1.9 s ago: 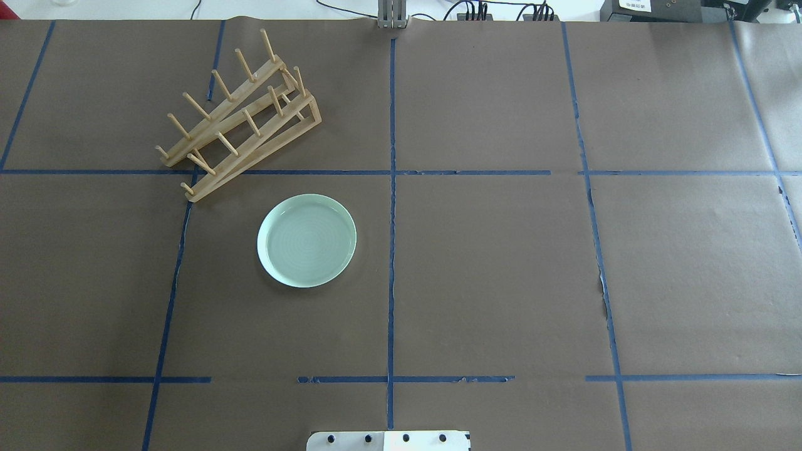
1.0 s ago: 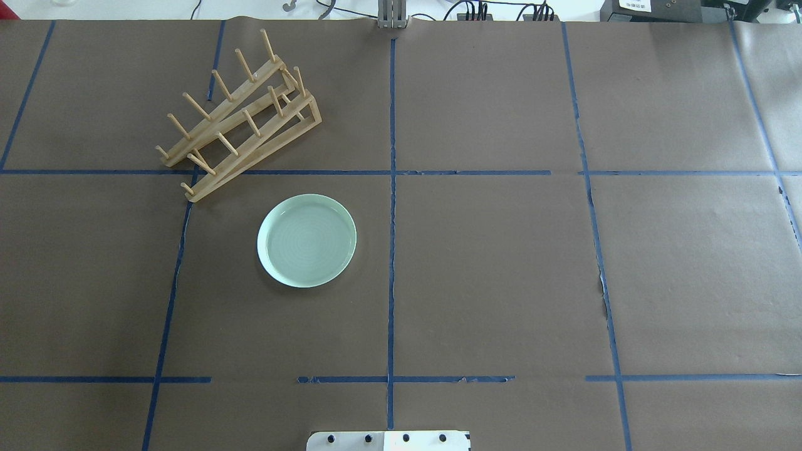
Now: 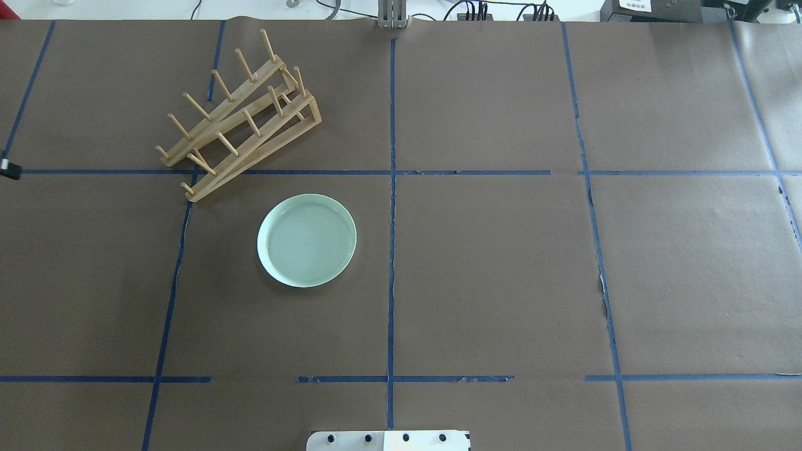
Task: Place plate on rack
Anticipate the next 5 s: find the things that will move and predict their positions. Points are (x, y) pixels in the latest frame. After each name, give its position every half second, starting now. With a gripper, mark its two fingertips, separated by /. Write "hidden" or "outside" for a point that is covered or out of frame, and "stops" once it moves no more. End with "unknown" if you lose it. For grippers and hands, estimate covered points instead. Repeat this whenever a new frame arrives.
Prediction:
pale green plate: (307, 241) (307, 241) (307, 241) (307, 241) (307, 241) (307, 241) (304, 238) (298, 225) (286, 175) (271, 109) (243, 36)
robot's left gripper: outside/(39, 173) (169, 190)/(218, 180) (254, 210)/(302, 197) (308, 202)/(353, 191) (322, 206)/(364, 200) (322, 211)/(360, 206) (327, 214)/(354, 210) (342, 214)/(343, 213) (342, 161)/(343, 160) (303, 44)/(304, 43) outside

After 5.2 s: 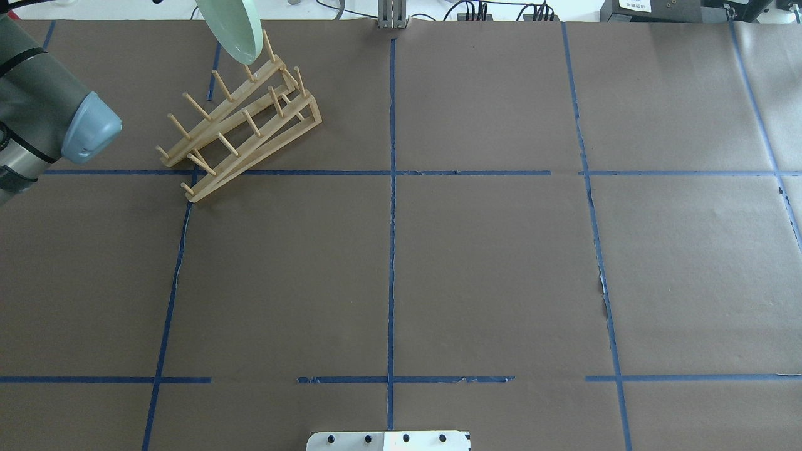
pale green plate: (229, 9) (238, 13) (247, 17) (255, 36) (262, 50) (268, 56) stops
robot's left gripper: outside outside outside (256, 4)/(256, 3) (258, 19)/(259, 17) (262, 27)/(263, 24) (229, 29)/outside (63, 30)/(101, 7) outside outside outside

